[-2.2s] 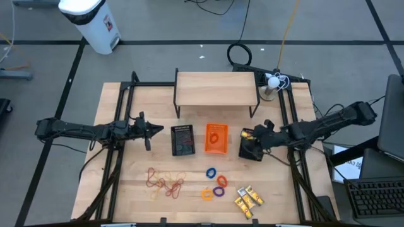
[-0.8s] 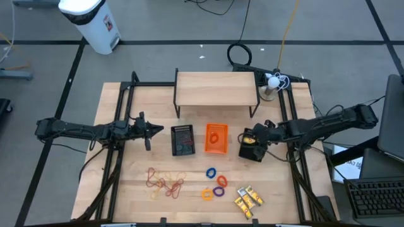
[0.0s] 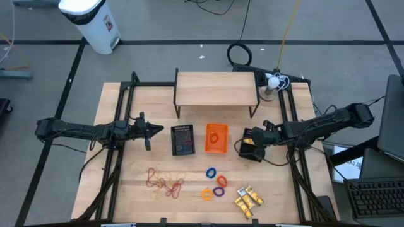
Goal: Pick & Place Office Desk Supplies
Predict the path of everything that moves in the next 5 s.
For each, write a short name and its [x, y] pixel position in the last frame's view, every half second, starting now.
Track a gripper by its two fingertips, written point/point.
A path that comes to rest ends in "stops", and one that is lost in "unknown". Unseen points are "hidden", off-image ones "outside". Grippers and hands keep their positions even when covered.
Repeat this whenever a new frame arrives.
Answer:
robot's left gripper: [164, 128]/[164, 128] [164, 128]/[164, 128] [164, 128]/[164, 129] [163, 128]/[164, 128] [163, 128]/[164, 128] [163, 128]/[164, 128] [163, 130]/[163, 130] [164, 147]/[164, 147] [154, 163]/[155, 167] [155, 163]/[155, 171] [155, 168]/[155, 174]
robot's right gripper: [252, 140]/[252, 140] [252, 141]/[252, 141] [250, 138]/[250, 138] [260, 133]/[260, 133] [258, 134]/[258, 134] [256, 135]/[256, 135] stops

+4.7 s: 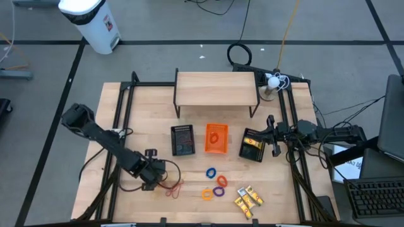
red rubber band: hidden hidden hidden [161, 177] [163, 173] [165, 179] hidden [162, 166] [166, 169] [185, 173] [191, 162]
yellow rubber band: [157, 187] [157, 187] [158, 186] [159, 182] [162, 175] [163, 173] [162, 173] [160, 170] [165, 169] [181, 165] [190, 155]
robot's left gripper: [156, 167]/[156, 174] [156, 168]/[156, 174] [159, 170]/[159, 170] [160, 164]/[160, 164] [161, 164]/[161, 164] [158, 162]/[158, 162] [161, 166]/[161, 166] [161, 167]/[161, 167] [163, 163]/[163, 163] [178, 157]/[178, 157] [193, 147]/[193, 147]
robot's right gripper: [254, 136]/[254, 136] [254, 136]/[254, 136] [254, 136]/[254, 136] [254, 136]/[254, 136] [253, 136]/[253, 136] [253, 136]/[253, 136] [253, 136]/[253, 136] [253, 136]/[253, 136] [254, 141]/[253, 139] [245, 154]/[242, 142] [223, 155]/[223, 143]

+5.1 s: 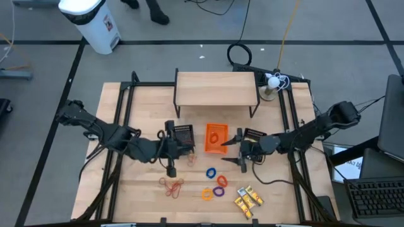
red rubber band: [192, 160] [205, 152] [206, 159] [207, 154] [206, 151] [204, 155] [208, 154] [207, 153] [215, 150] hidden [241, 162]
yellow rubber band: [192, 153] [201, 144] [205, 146] [207, 144] [207, 143] [207, 144] [208, 144] [206, 145] [202, 150] [168, 158] [162, 156]
robot's left gripper: [195, 146]/[195, 146] [202, 134]/[202, 134] [204, 135]/[204, 135] [208, 134]/[208, 134] [209, 134]/[209, 134] [208, 138]/[208, 138] [208, 138]/[208, 138] [208, 137]/[208, 137] [200, 148]/[200, 148] [169, 152]/[169, 152] [165, 151]/[165, 151]
robot's right gripper: [220, 157]/[220, 144] [215, 158]/[213, 145] [214, 157]/[213, 144] [210, 161]/[208, 149] [208, 155]/[207, 143] [208, 153]/[208, 153] [209, 155]/[208, 149] [208, 149]/[207, 148] [211, 144]/[211, 144] [238, 131]/[238, 131] [242, 148]/[242, 148]

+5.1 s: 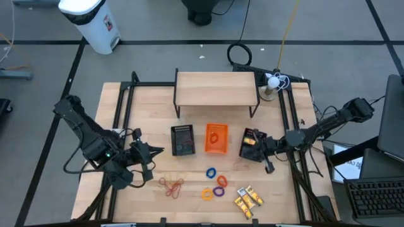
red rubber band: [241, 162] [239, 169] [237, 172] [239, 175] [239, 175] [239, 175] hidden hidden hidden [239, 175] hidden
yellow rubber band: [162, 156] [172, 148] [179, 145] [182, 145] stops
robot's left gripper: [165, 149]/[165, 149] [170, 137]/[170, 137] [177, 133]/[177, 133] [178, 134]/[178, 135] [182, 136]/[183, 145] [169, 124]/[170, 132] [166, 133]/[166, 133] [166, 132]/[166, 132] stops
robot's right gripper: [243, 155]/[243, 155] [238, 167]/[238, 166] [240, 172]/[235, 161] [240, 172]/[235, 160] [239, 170]/[234, 158] [239, 171]/[235, 159] [238, 168]/[234, 157] [230, 176]/[227, 164] [226, 184]/[223, 174] [224, 187]/[221, 180] [220, 182]/[219, 181]

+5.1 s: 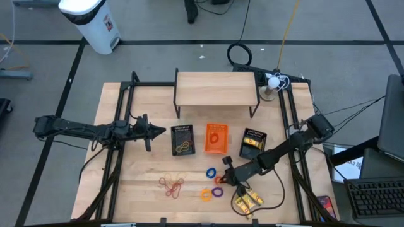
red hair tie: [219, 181] [230, 170] [252, 147] [245, 141] [230, 140] [217, 141] [215, 148] stops
robot's right gripper: [218, 182]/[218, 181] [234, 169]/[234, 169] [258, 145]/[258, 145] [248, 141]/[248, 141] [220, 139]/[220, 138] [217, 140]/[218, 135] [230, 132]/[230, 131] [251, 127]/[251, 127] [252, 128]/[252, 128] [257, 127]/[257, 127] [257, 130]/[257, 130]

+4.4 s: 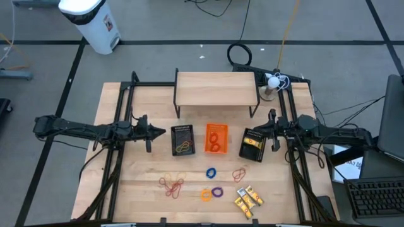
yellow stationery packet: [254, 195] [254, 195] [254, 195] [254, 195] [254, 195] [254, 195] [254, 195] [255, 194] [258, 187] stops
robot's right gripper: [256, 127]/[256, 127] [258, 130]/[258, 130] [255, 131]/[255, 131] [255, 131]/[255, 131] [251, 149]/[251, 149] [259, 183]/[259, 183] [261, 204]/[261, 196] [257, 203]/[260, 192] [264, 191]/[268, 181] [263, 189]/[265, 179] [258, 192]/[262, 182]

